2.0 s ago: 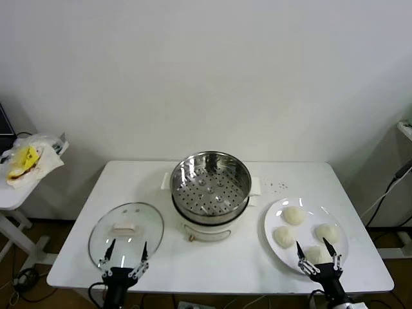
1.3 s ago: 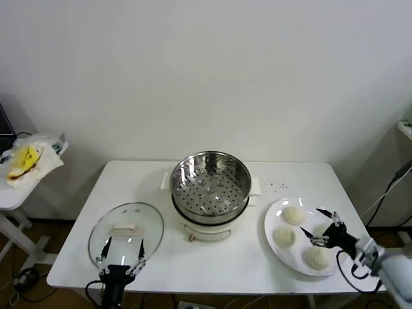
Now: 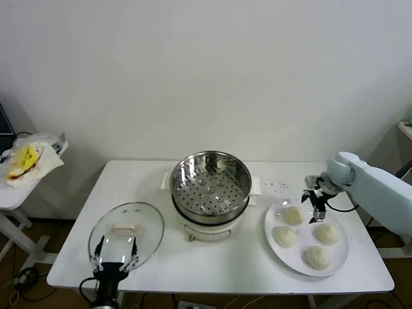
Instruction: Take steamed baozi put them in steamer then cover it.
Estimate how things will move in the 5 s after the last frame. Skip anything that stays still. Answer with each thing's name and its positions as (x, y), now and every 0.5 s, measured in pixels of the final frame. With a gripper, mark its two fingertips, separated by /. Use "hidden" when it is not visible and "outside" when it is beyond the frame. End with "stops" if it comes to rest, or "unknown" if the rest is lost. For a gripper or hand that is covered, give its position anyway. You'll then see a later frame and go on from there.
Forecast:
white baozi: (294, 215) (294, 215) (293, 208) (291, 198) (269, 161) (230, 150) (214, 165) (210, 174) stops
robot's left gripper: (103, 235)/(134, 236) (101, 235)/(131, 235) (101, 236)/(131, 236) (101, 238)/(131, 238) (100, 239)/(131, 239) (103, 237)/(133, 238) (101, 237)/(131, 238) (103, 240)/(133, 240) (104, 242)/(134, 243) stops
robot's right gripper: (301, 203)/(308, 224) (292, 206)/(300, 227) (292, 207)/(299, 224) (288, 191)/(298, 207) (257, 149)/(275, 160) (214, 148)/(236, 151) (204, 169)/(224, 169) (200, 177)/(222, 177) (203, 165)/(227, 166) (239, 146)/(258, 163) (288, 185)/(297, 208)

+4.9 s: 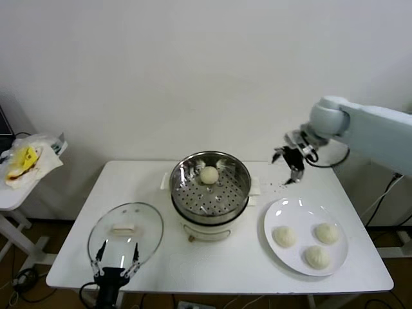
white baozi: (285, 236) (285, 236) (285, 236) (285, 234) (288, 218) (284, 198) (246, 163) (205, 164) (194, 184) (190, 193) (190, 194)
robot's left gripper: (106, 240)/(136, 242) (103, 242)/(133, 244) (99, 241)/(130, 242) (99, 243)/(129, 244) (100, 245)/(131, 246) (107, 248)/(137, 249) (113, 248)/(143, 251) (115, 247)/(145, 250) (114, 248)/(144, 250) stops
robot's right gripper: (282, 174)/(293, 197) (293, 215)/(300, 239) (286, 225)/(292, 248) (285, 227)/(290, 250) (287, 226)/(291, 243) (287, 177)/(291, 194) (246, 141)/(249, 158) (204, 162)/(207, 178) (191, 183)/(195, 200) (191, 182)/(196, 203) (221, 162)/(227, 183)

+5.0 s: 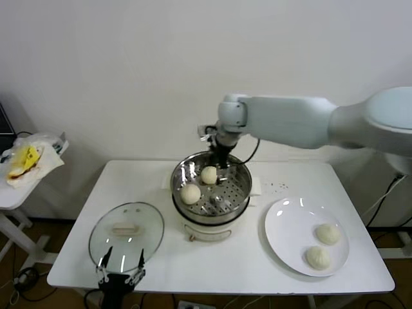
white baozi: (317, 257) (317, 257) (317, 257) (317, 257) (317, 257) (315, 256) (312, 231) (288, 174) (239, 176) (217, 203) (215, 205)
robot's left gripper: (111, 246)/(142, 248) (107, 247)/(138, 249) (107, 249)/(137, 251) (106, 251)/(136, 253) (106, 253)/(136, 254) (105, 253)/(135, 255) (105, 253)/(135, 254) (106, 254)/(136, 256) (110, 254)/(139, 257) (106, 258)/(136, 261) (105, 262)/(135, 264)
robot's right gripper: (221, 162)/(227, 183) (282, 182)/(291, 205) (314, 225)/(325, 250) (321, 243)/(333, 269) (314, 245)/(326, 271) (314, 247)/(324, 268) (308, 221)/(320, 239) (275, 169)/(294, 179) (228, 178)/(249, 180) (209, 205)/(230, 203) (205, 211)/(230, 207)

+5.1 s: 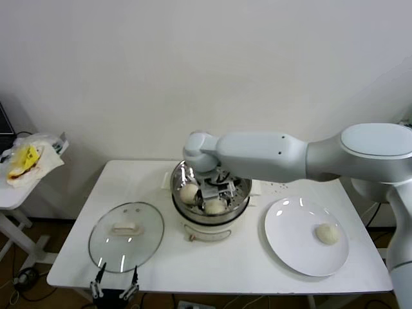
white baozi: (327, 234) (327, 234) (327, 234) (327, 234) (327, 234) (327, 234) (326, 231) (314, 196) (286, 185) (255, 181) (229, 179)
robot's left gripper: (105, 262)/(135, 264) (107, 260)/(137, 262) (110, 255)/(139, 258) (108, 252)/(138, 254) (108, 252)/(138, 255) (107, 253)/(136, 256) (107, 253)/(137, 256) (113, 249)/(142, 253) (125, 241)/(154, 245) (129, 237)/(158, 241) (127, 237)/(156, 241)
robot's right gripper: (206, 209)/(231, 205) (215, 182)/(240, 184) (269, 169)/(288, 188) (316, 205)/(328, 228) (331, 222)/(340, 246) (327, 224)/(335, 246) (327, 224)/(334, 243) (317, 192)/(321, 209) (279, 146)/(282, 163) (243, 155)/(246, 172) (232, 174)/(235, 190)

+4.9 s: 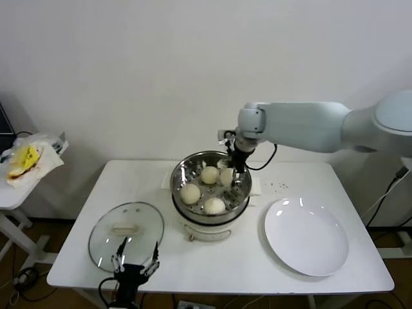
white baozi: (229, 178) (229, 183) stops
robot's left gripper: (127, 236)/(156, 241) (126, 235)/(156, 240) (123, 235)/(152, 239) (116, 231)/(146, 234) (112, 225)/(142, 229) (99, 214)/(129, 222) (108, 212)/(120, 228) (120, 218)/(125, 234) (124, 213)/(127, 228) (123, 207)/(126, 219) (124, 211)/(125, 214)
robot's right gripper: (232, 171)/(235, 188) (231, 176)/(235, 195) (232, 164)/(235, 184) (233, 143)/(231, 166) (248, 132)/(234, 152) (273, 138)/(251, 152) (311, 162)/(287, 168) (335, 180)/(308, 183) (341, 186)/(314, 188) (334, 188)/(308, 191) (328, 189)/(303, 192)

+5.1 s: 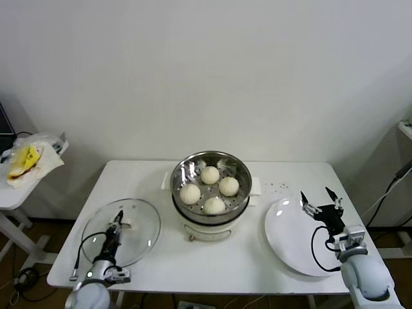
glass lid with white handle: (121, 233) (114, 227) (110, 203) (126, 181) (168, 175) (201, 179) (208, 181) (210, 182) stops
robot's left gripper: (123, 210)/(123, 212) (114, 202)/(115, 204) (106, 177)/(107, 178) (121, 152)/(122, 154) (167, 148)/(168, 150) (201, 156)/(201, 158) (212, 155)/(212, 156) (211, 157)/(211, 158) (210, 158)/(210, 159) (212, 159)/(212, 160) (213, 156)/(213, 163)
robot's right gripper: (326, 189)/(301, 192) (323, 187)/(298, 191) (319, 185)/(295, 189) (315, 183)/(292, 188) (320, 184)/(296, 189) (324, 186)/(300, 191) stops

